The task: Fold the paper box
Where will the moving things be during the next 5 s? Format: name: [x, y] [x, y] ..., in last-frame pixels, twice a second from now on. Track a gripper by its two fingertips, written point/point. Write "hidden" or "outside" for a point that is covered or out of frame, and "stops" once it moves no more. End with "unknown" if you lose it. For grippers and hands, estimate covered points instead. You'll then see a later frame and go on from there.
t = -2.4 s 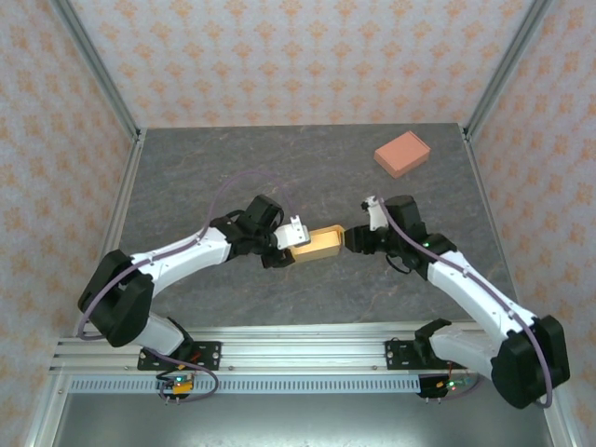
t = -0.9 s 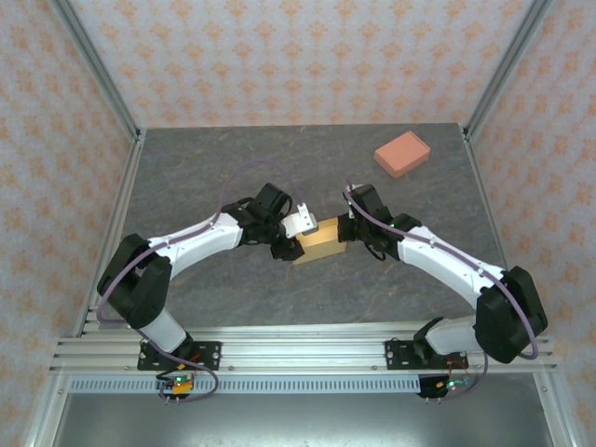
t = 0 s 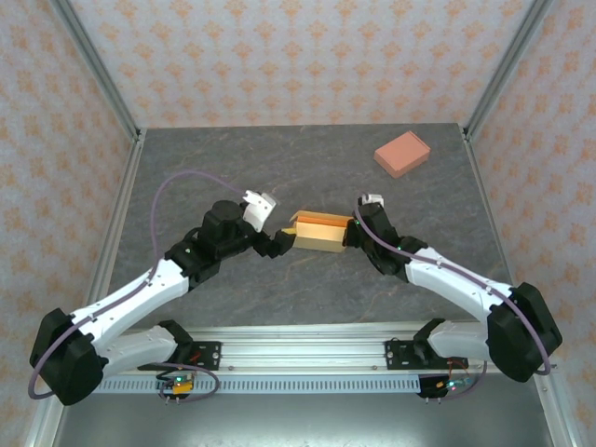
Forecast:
orange paper box: [321, 231] [319, 231] [318, 232] [321, 234] [323, 233] [325, 235] [329, 237] [335, 232] [336, 230] [334, 219] [328, 208]
robot's left gripper: [271, 210]/[295, 230] [285, 210]/[301, 220] [294, 210]/[303, 216] [296, 217]/[296, 217] [299, 221]/[299, 221] [302, 225]/[302, 225] [299, 224]/[299, 224] [300, 221]/[300, 221] [302, 220]/[302, 220] [303, 222]/[303, 222] [299, 216]/[299, 216]
robot's right gripper: [353, 223]/[353, 223] [352, 224]/[352, 224] [351, 224]/[351, 224] [353, 224]/[353, 224] [355, 224]/[355, 224] [357, 223]/[357, 223] [337, 222]/[360, 218] [335, 252]/[349, 222] [346, 275]/[339, 246] [330, 237]/[330, 220] [320, 226]/[326, 207]

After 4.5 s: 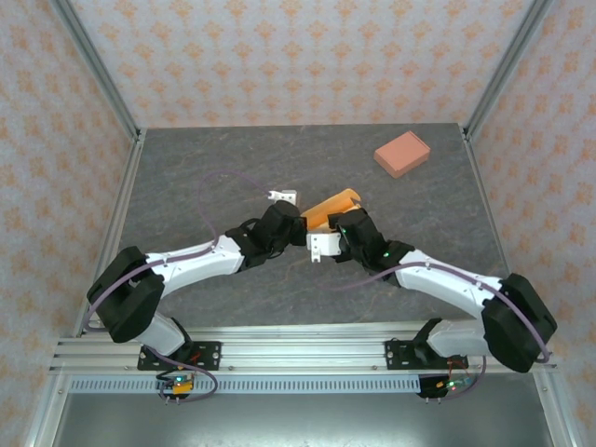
orange paper box: [334, 219] [328, 208] [329, 207] [328, 206] [326, 205] [325, 207] [325, 208] [318, 205] stops
robot's left gripper: [303, 222]/[303, 222] [299, 217]/[299, 217] [299, 216]/[299, 216] [300, 216]/[300, 216] [294, 214]/[294, 214] [294, 217]/[294, 217] [296, 220]/[296, 220] [290, 224]/[295, 222] [283, 222]/[294, 217] [271, 222]/[292, 212] [269, 232]/[285, 220]
robot's right gripper: [330, 237]/[330, 220] [320, 226]/[326, 208] [344, 195]/[362, 184] [368, 211]/[372, 215] [329, 202]/[334, 206] [328, 191]/[338, 197] [348, 201]/[358, 208] [322, 197]/[329, 201] [340, 193]/[361, 201] [321, 191]/[348, 199] [317, 198]/[341, 203]

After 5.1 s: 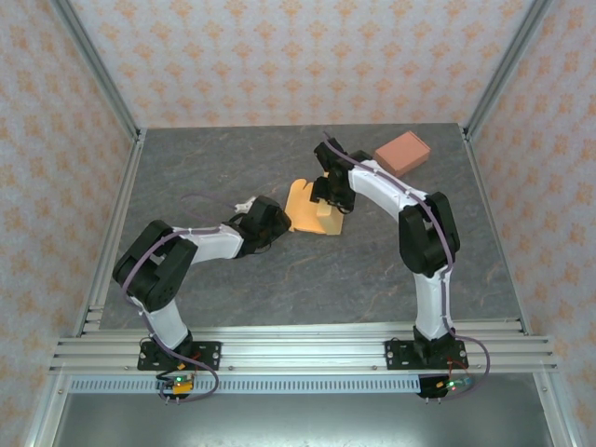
orange paper box: [315, 206] [312, 211] [315, 211] [315, 209] [317, 219] [320, 232] [320, 235] [322, 238] [326, 243] [331, 246] [337, 248]
robot's left gripper: [269, 232]/[284, 221] [278, 227]/[280, 225] [279, 214]/[279, 214] [281, 199]/[281, 199] [289, 204]/[290, 204] [282, 189]/[302, 211] [254, 218]/[271, 199] [285, 237]/[292, 220] [294, 236]/[298, 227] [301, 243]/[308, 227] [312, 254]/[318, 239]
robot's right gripper: [318, 200]/[340, 205] [324, 208]/[339, 216] [350, 191]/[372, 204] [367, 177]/[396, 189] [377, 173]/[397, 196] [371, 179]/[390, 201] [350, 182]/[363, 205] [336, 206]/[346, 226] [340, 216]/[348, 232] [345, 225]/[355, 241] [349, 229]/[357, 244]

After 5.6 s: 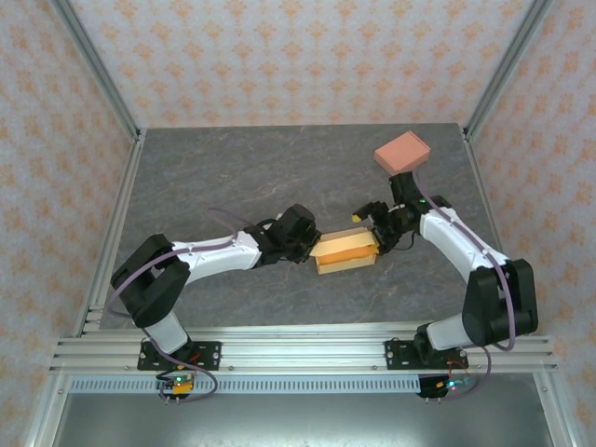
orange paper box: [345, 250] [340, 254] [335, 258] [335, 260] [335, 258] [334, 256] [333, 249] [333, 244] [331, 243] [332, 246] [338, 246]
robot's left gripper: [314, 245]/[318, 238] [302, 247]/[310, 240] [295, 244]/[308, 240] [283, 249]/[301, 250] [301, 257]/[310, 259] [307, 250]/[311, 250] [306, 250]/[309, 249] [305, 249]/[307, 248] [279, 228]/[295, 229] [310, 247]/[320, 271] [313, 243]/[318, 258]
robot's right gripper: [356, 222]/[369, 244] [368, 219]/[381, 240] [358, 240]/[375, 249] [362, 248]/[377, 255] [353, 241]/[366, 250] [351, 243]/[364, 258] [352, 241]/[366, 258] [348, 232]/[358, 248] [349, 232]/[353, 244] [346, 240]/[350, 253] [346, 238]/[354, 261]

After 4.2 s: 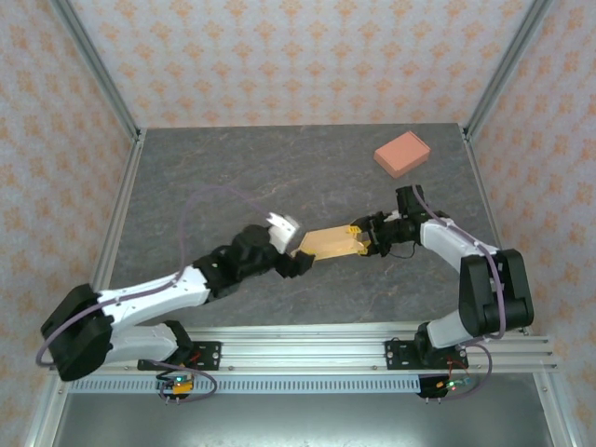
orange paper box: [330, 243] [334, 249] [340, 245] [324, 239] [320, 244] [321, 243] [322, 240] [323, 237] [322, 238] [324, 235] [328, 230]
robot's left gripper: [294, 234]/[313, 250] [310, 241]/[318, 262] [317, 240]/[322, 255] [301, 238]/[307, 252] [303, 240]/[308, 253] [304, 240]/[309, 254] [304, 236]/[309, 250] [306, 235]/[311, 249] [308, 230]/[315, 246] [276, 208]/[296, 221] [286, 223]/[303, 234]
robot's right gripper: [348, 233]/[352, 246] [346, 241]/[350, 254] [357, 231]/[365, 259] [365, 230]/[382, 233] [350, 227]/[361, 222] [349, 227]/[353, 224] [348, 225]/[350, 224] [350, 223]/[350, 223] [351, 223]/[351, 223] [355, 225]/[355, 225] [360, 223]/[360, 223]

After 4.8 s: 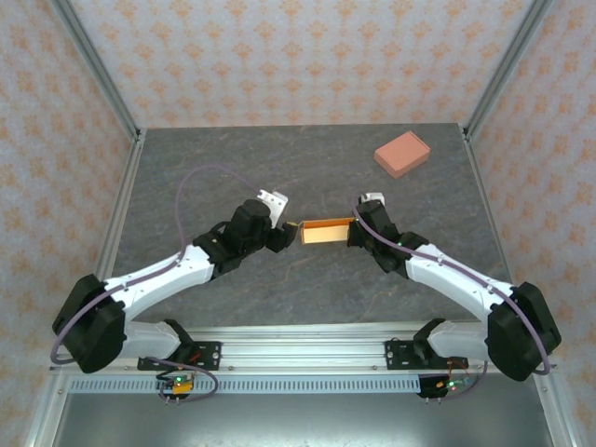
robot's left gripper: [275, 215]/[293, 224] [294, 225]/[307, 234] [299, 213]/[313, 221] [291, 209]/[304, 216] [295, 208]/[303, 213] [299, 210]/[299, 210] [302, 212]/[303, 212] [305, 209]/[305, 209] [307, 212]/[307, 212] [305, 221]/[305, 221] [303, 226]/[307, 227]

